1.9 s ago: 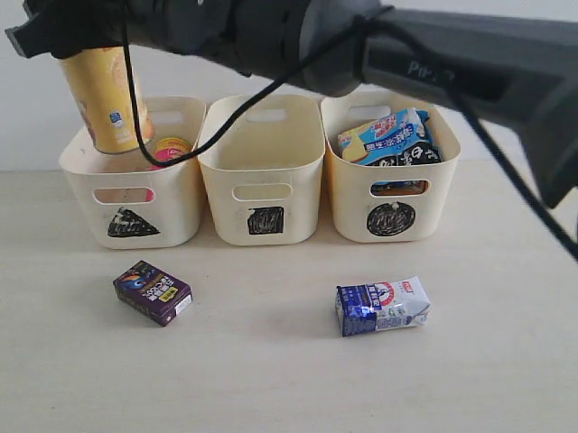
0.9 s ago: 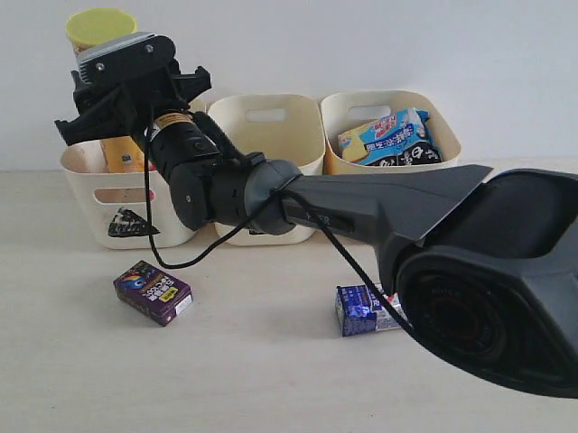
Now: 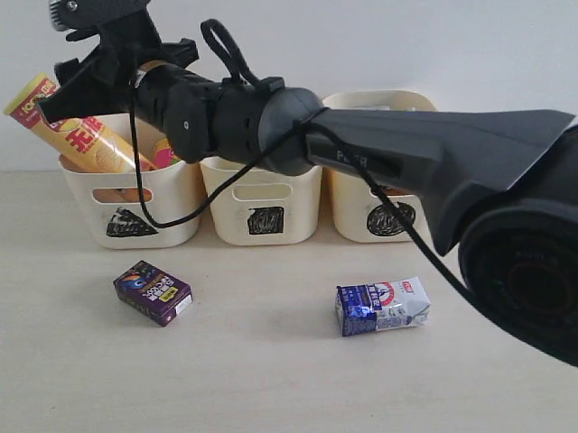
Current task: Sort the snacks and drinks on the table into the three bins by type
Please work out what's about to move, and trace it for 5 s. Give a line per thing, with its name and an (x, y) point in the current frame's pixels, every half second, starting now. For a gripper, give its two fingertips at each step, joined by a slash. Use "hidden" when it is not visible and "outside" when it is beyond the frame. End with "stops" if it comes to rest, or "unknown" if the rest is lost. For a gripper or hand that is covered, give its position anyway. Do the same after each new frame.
robot's right gripper: (63, 71)/(115, 51) (96, 130)/(96, 130) (167, 218)/(167, 218) (278, 213)/(278, 213) (484, 173)/(484, 173) outside outside outside outside outside outside

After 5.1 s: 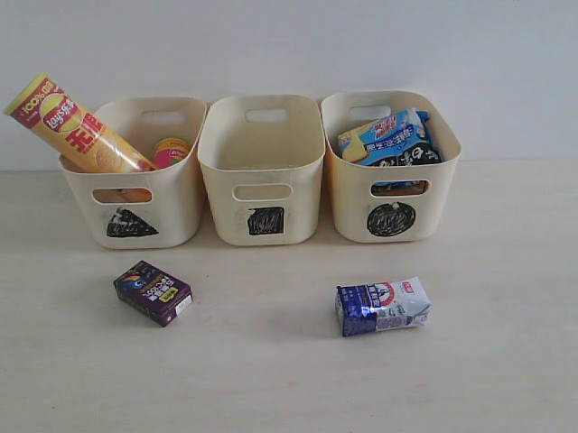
robot's left gripper: outside outside outside outside outside outside outside outside outside (99, 226)/(99, 229) (138, 259)/(129, 274)

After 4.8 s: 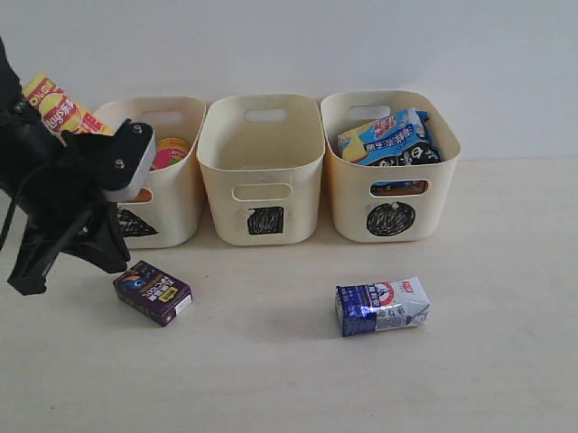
purple juice box: (153, 293) (153, 293) (153, 293) (153, 293) (153, 293) (149, 296) (190, 233) (244, 126) (256, 93) (250, 106) (262, 152)
robot's left gripper: (121, 264)/(120, 268) (157, 232)/(129, 280) (182, 243)/(149, 299) (172, 250)/(137, 319) (172, 274)/(134, 340) (152, 299)/(131, 328) (197, 260)/(185, 298) (249, 76)/(266, 114) (235, 75)/(256, 106) (241, 94)/(261, 122) (233, 75)/(270, 127)

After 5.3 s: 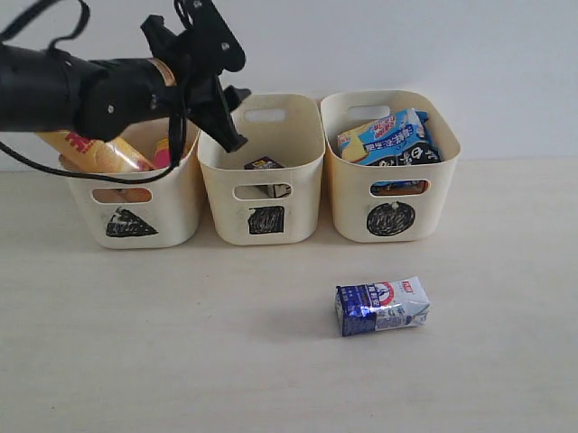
blue and white milk carton: (382, 307) (382, 307) (382, 307) (382, 307) (382, 307) (382, 307) (382, 307) (380, 291) (341, 219) (282, 126) (247, 82)
robot's left gripper: (224, 68)/(243, 95) (189, 105)/(191, 108) (268, 165)/(269, 168) (369, 222)/(370, 227) (398, 247)/(418, 341) (395, 274)/(426, 352) (391, 290)/(421, 359) (383, 301)/(392, 335) (375, 169)/(390, 205) (278, 112)/(295, 140) (244, 71)/(265, 96)

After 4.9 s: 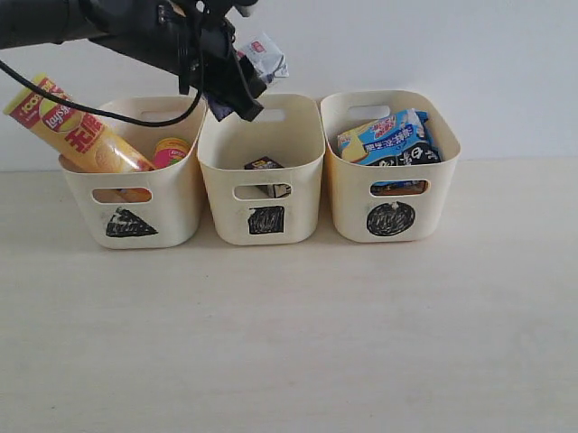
blue and white milk carton: (245, 77) (255, 101) (251, 125) (248, 150) (246, 164) stops
robot's left gripper: (242, 65)/(263, 91) (249, 90)/(270, 113) (245, 92)/(276, 127) (247, 94)/(272, 124) (157, 158)/(160, 161) (60, 190)/(63, 192) (10, 213)/(14, 216) outside outside/(3, 232) outside outside

